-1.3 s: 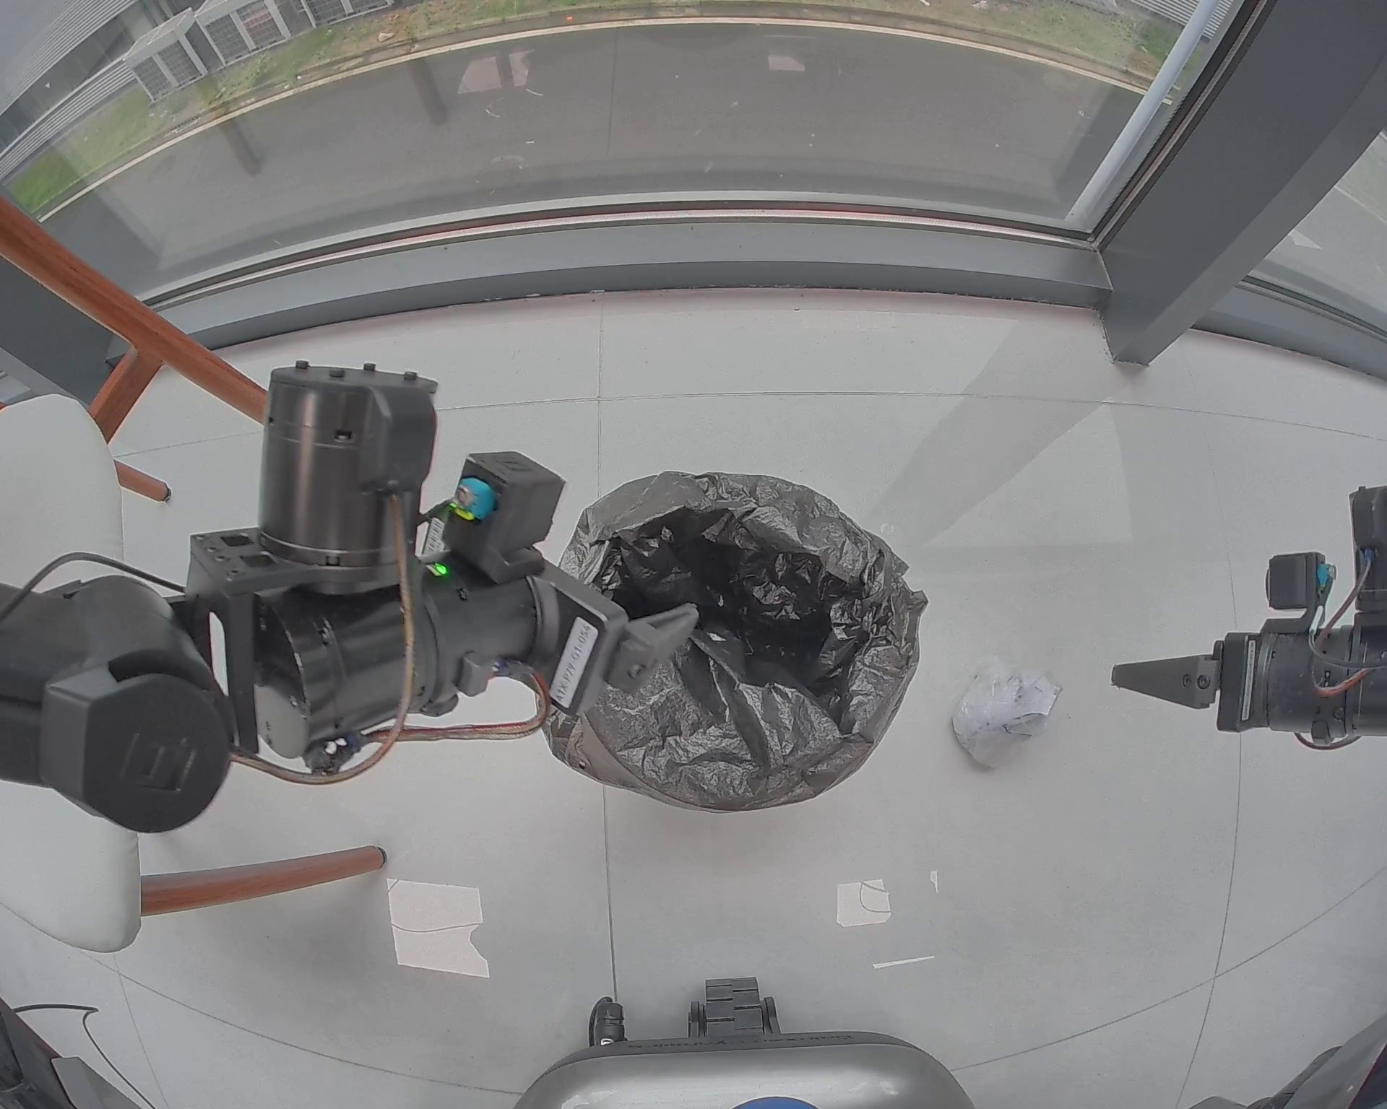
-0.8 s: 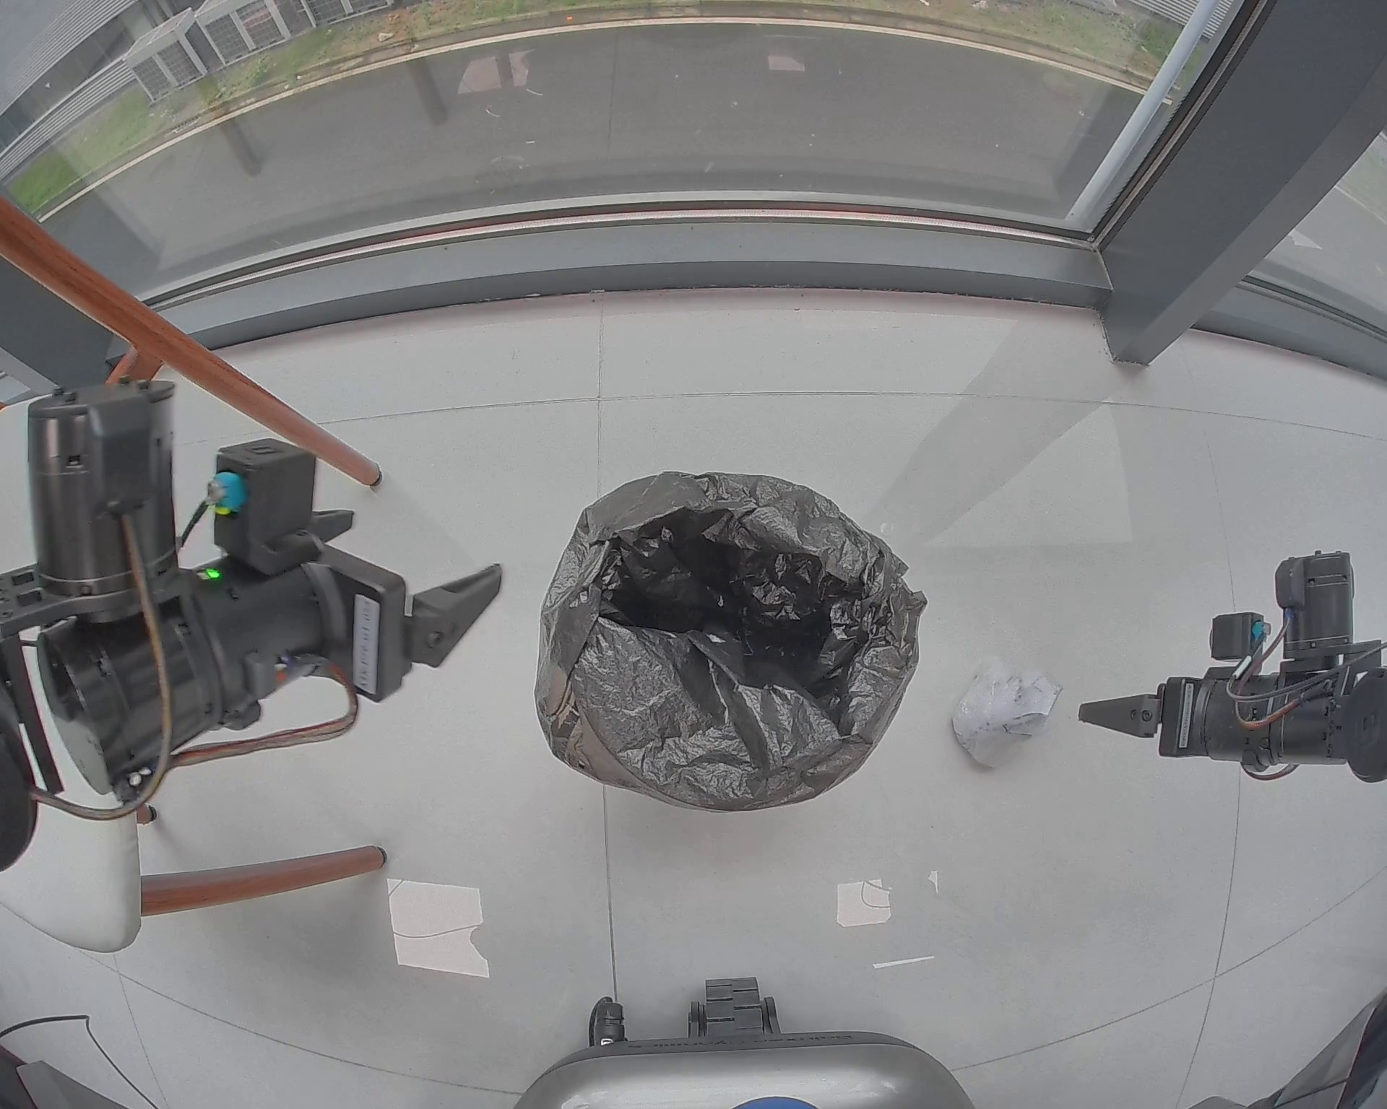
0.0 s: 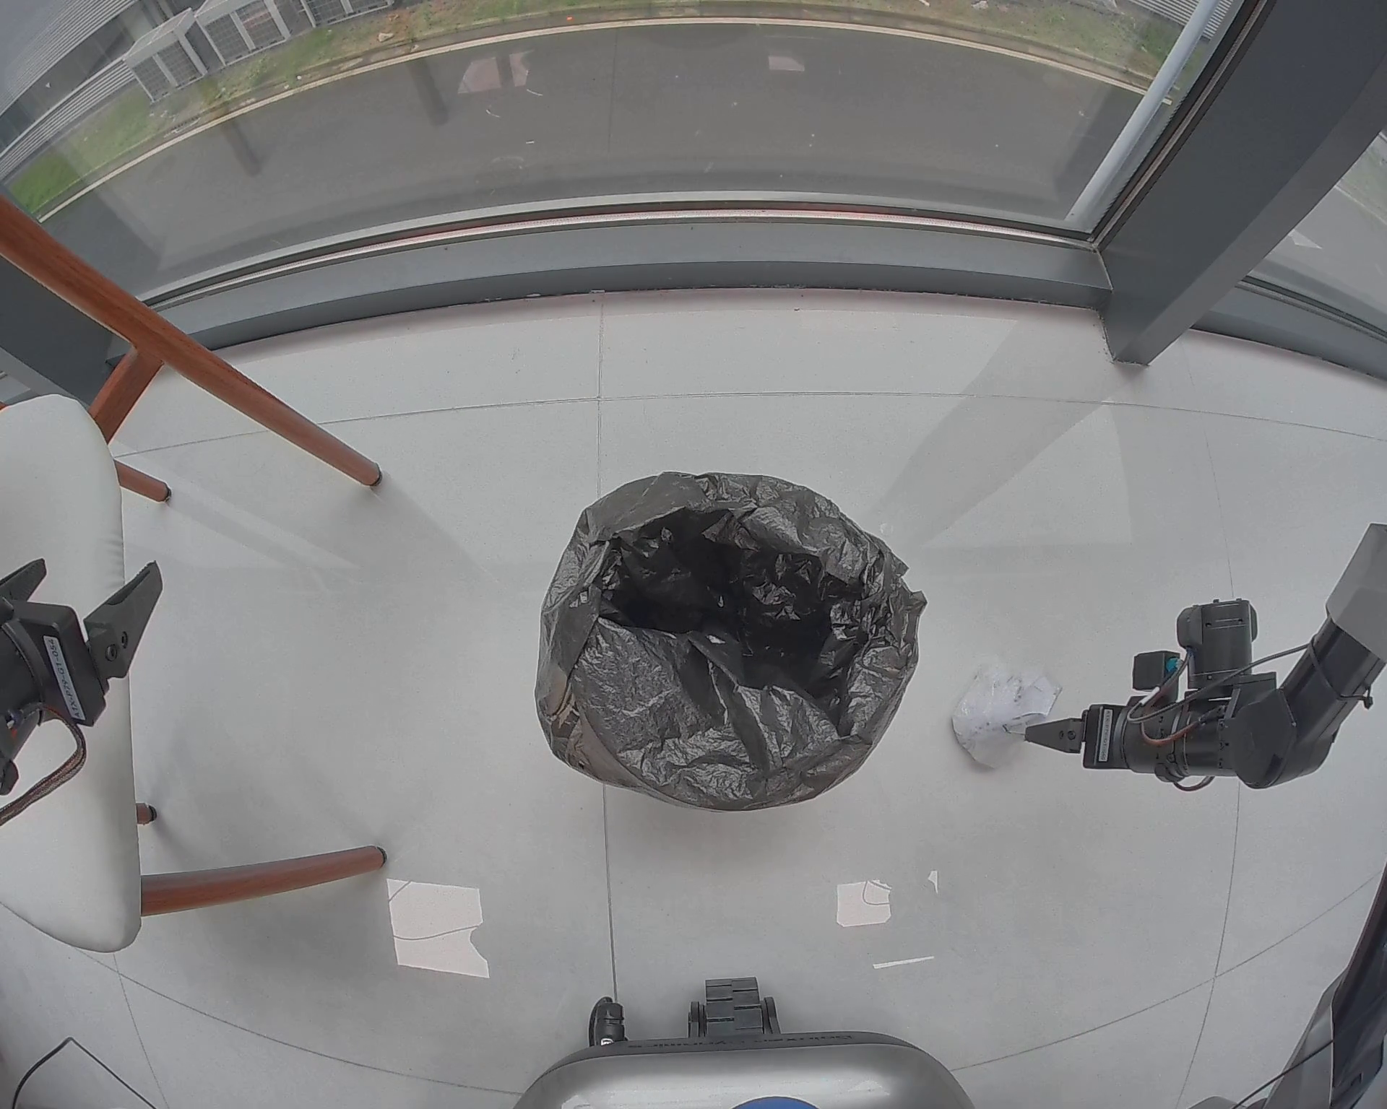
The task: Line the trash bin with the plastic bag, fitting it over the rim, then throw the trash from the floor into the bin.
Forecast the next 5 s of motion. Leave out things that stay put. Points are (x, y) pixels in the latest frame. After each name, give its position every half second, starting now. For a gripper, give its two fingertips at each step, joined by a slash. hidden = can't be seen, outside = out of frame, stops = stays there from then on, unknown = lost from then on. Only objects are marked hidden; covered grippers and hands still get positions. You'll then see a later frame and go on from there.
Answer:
crumpled white trash wad: (1003, 713) (1003, 713) (1017, 695) (1052, 581) (962, 481) (813, 510) (736, 615) (722, 629) stops
robot's left gripper: (48, 574)/(157, 580) (33, 555)/(141, 558) (36, 554)/(144, 559) (36, 551)/(144, 555) (31, 532)/(137, 533) (26, 521)/(133, 519) outside/(87, 451) outside/(63, 639) (11, 888)/(102, 900) (81, 936)/(181, 991) (82, 937)/(185, 997)
robot's right gripper: (1030, 732)/(1099, 737) (991, 704)/(1060, 708) (1022, 698)/(1028, 698) (1100, 592)/(1106, 593) (1000, 408)/(1007, 409) (889, 403)/(900, 405) (918, 332)/(1018, 370) (1206, 561)/(1265, 572) (1298, 857)/(1362, 828) (1313, 914)/(1384, 866) (1310, 922)/(1381, 875)

